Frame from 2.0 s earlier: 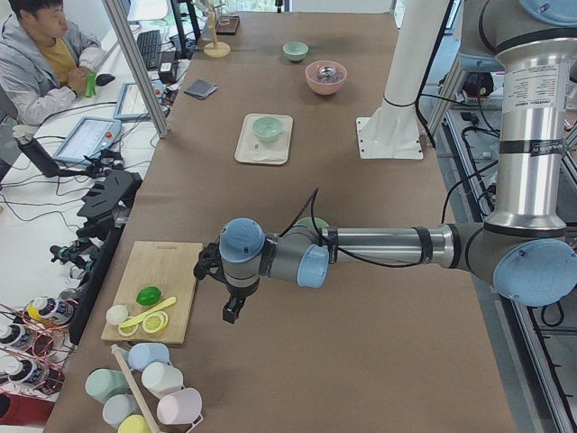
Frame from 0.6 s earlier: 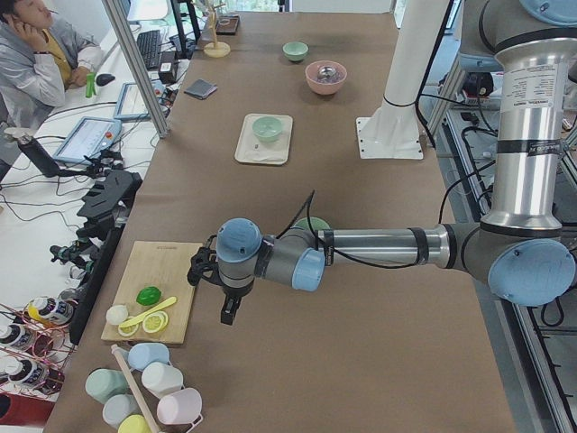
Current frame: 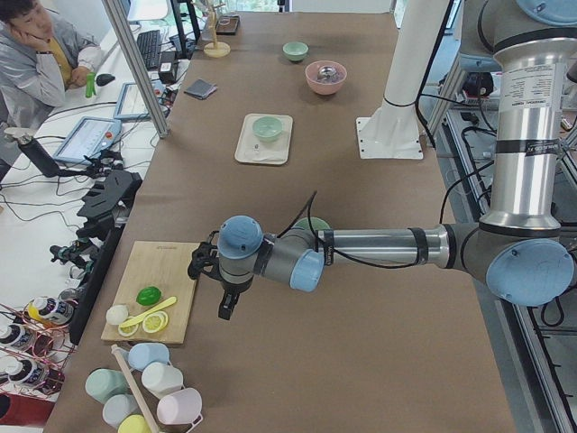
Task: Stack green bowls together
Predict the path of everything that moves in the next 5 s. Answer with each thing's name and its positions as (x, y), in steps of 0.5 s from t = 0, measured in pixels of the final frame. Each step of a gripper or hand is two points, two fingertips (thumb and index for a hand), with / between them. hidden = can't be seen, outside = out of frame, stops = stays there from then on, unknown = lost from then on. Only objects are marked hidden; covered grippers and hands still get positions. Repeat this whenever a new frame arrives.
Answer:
green bowl: (296, 51) (296, 51) (296, 51) (296, 51) (296, 51) (295, 53) (292, 54) (280, 56) (268, 58) (259, 62) (260, 76)
human hand on the left: (27, 32)/(15, 27) (26, 35)/(14, 29) (25, 36)/(13, 30) (25, 36)/(13, 30) (25, 36)/(13, 30) (25, 36)/(13, 30) (25, 36)/(13, 30) (28, 35)/(21, 27) (30, 33)/(28, 25) (33, 33)/(35, 24) (35, 36)/(37, 26)
robot's left gripper: (228, 312)/(240, 282) (228, 309)/(240, 279) (227, 308)/(240, 278) (227, 307)/(240, 277) (225, 304)/(238, 274) (224, 302)/(237, 273) (228, 301)/(240, 272) (247, 287)/(255, 259) (280, 267)/(285, 242) (305, 262)/(309, 239) (308, 259)/(311, 246)
robot's right gripper: (281, 15)/(280, 8) (282, 16)/(280, 11) (283, 28)/(281, 23) (286, 44)/(284, 38) (291, 50)/(288, 44) (291, 51)/(290, 49) (291, 50)/(290, 50) (278, 45)/(278, 45) (265, 45)/(265, 45) (261, 61)/(261, 60) (262, 73)/(262, 72)

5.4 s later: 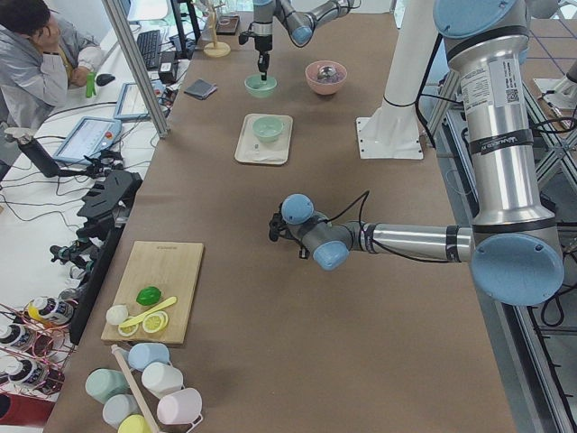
green bowl: (261, 87) (262, 101) (264, 112) (264, 117) (265, 121) (267, 124) hidden hidden hidden hidden hidden
green bowl: hidden hidden (299, 180) (292, 164) (285, 149) (277, 133) (272, 116) (270, 107) hidden hidden hidden
human hand on the left: (36, 38)/(39, 28) (36, 37)/(39, 27) (34, 36)/(37, 27) (28, 35)/(33, 25) stops
robot's left gripper: (309, 248)/(309, 247) (305, 226)/(305, 225) (291, 197)/(291, 196) (284, 178)/(284, 177) (284, 173)/(284, 173) (276, 157)/(276, 156) (267, 134)/(267, 133) (270, 124)/(270, 123) (268, 125)/(268, 124) stops
robot's right gripper: (263, 82)/(264, 81) (268, 96)/(268, 96) (266, 110)/(267, 110) (267, 115)/(268, 115) (269, 116)/(269, 115) (264, 108)/(269, 104) (257, 76)/(262, 72) (259, 58)/(261, 54) stops

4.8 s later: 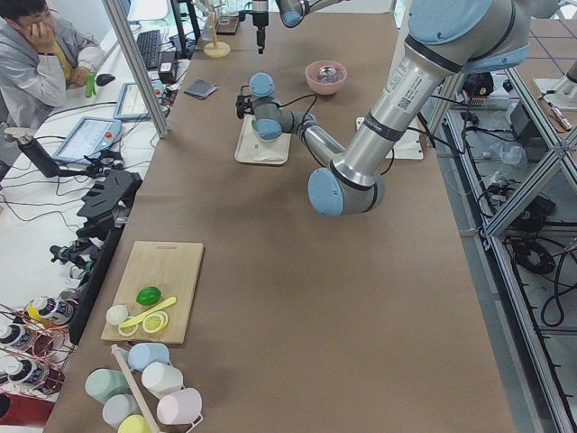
robot's left gripper: (266, 127)/(266, 126) (263, 131)/(263, 123) (260, 139)/(261, 119) (251, 158)/(256, 138) (232, 209)/(246, 190) (234, 253)/(247, 228) (246, 272)/(256, 245) (252, 300)/(261, 272) (261, 326)/(270, 296) (259, 324)/(267, 291) (268, 335)/(272, 301)
robot's right gripper: (261, 56)/(263, 52) (261, 56)/(263, 52) (261, 55)/(263, 50) (266, 43)/(267, 38) (273, 38)/(271, 32) (272, 26)/(270, 19) (275, 14)/(274, 7) (274, 9)/(273, 2) (270, 10)/(269, 2) (270, 14)/(269, 6) (270, 16)/(269, 8)

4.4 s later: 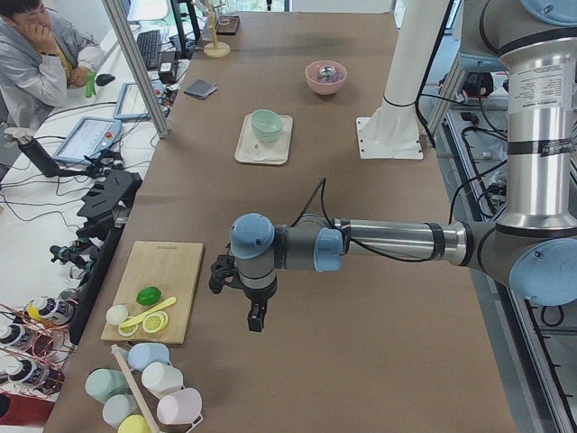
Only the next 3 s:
human hand on the left: (23, 30)/(29, 25) (23, 30)/(29, 25) (23, 31)/(30, 24) (25, 31)/(33, 26) (26, 31)/(37, 28) (22, 28)/(26, 22) (18, 25)/(14, 16)

